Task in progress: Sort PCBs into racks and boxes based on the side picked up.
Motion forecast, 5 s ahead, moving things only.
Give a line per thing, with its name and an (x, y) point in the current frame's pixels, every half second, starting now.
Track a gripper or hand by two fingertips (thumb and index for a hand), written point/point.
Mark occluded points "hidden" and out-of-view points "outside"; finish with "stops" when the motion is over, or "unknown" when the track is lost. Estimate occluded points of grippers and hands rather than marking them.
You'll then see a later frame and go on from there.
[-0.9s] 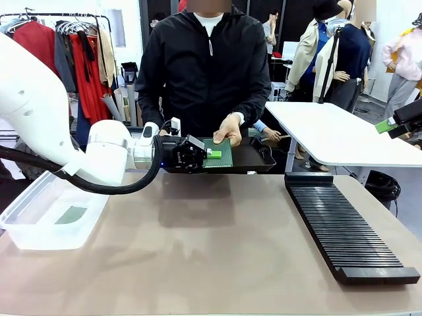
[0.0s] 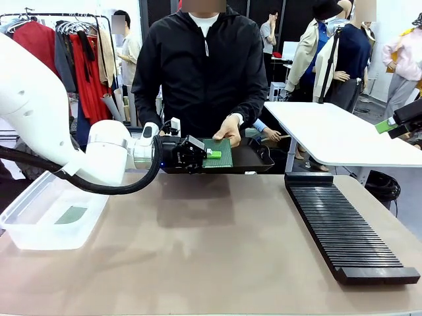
green circuit board: (218, 153) (213, 151) (208, 149) (186, 144) (140, 137) (98, 144) (70, 151) (73, 166) (75, 184) (76, 193) (76, 199)
hand on the right: (214, 138)/(220, 144) (235, 142)/(238, 148) (256, 145)/(257, 152) (270, 148)/(269, 155) (275, 151)/(273, 158) (277, 152)/(275, 159) (280, 152)/(277, 159) (280, 152)/(277, 158) (279, 151)/(277, 158) stops
robot's left gripper: (221, 157)/(221, 158) (221, 157)/(221, 158) (221, 157)/(221, 157) (192, 140)/(192, 141) (145, 139)/(144, 140) (96, 142)/(95, 142) (69, 155)/(68, 155) (75, 171)/(74, 172) (77, 188)/(76, 189) (77, 198)/(76, 198) (76, 208)/(75, 208)

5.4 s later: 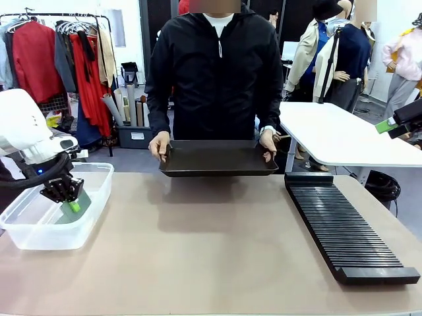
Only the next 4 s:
green circuit board: (76, 205) (73, 206) (71, 208) (70, 213) stops
robot's left gripper: (76, 211)/(76, 211) (81, 207)/(72, 208) (83, 189)/(62, 190) (85, 179)/(60, 179) (85, 180)/(60, 180) (85, 180)/(60, 180) (97, 171)/(74, 176) (102, 145)/(86, 161) (96, 129)/(87, 149)

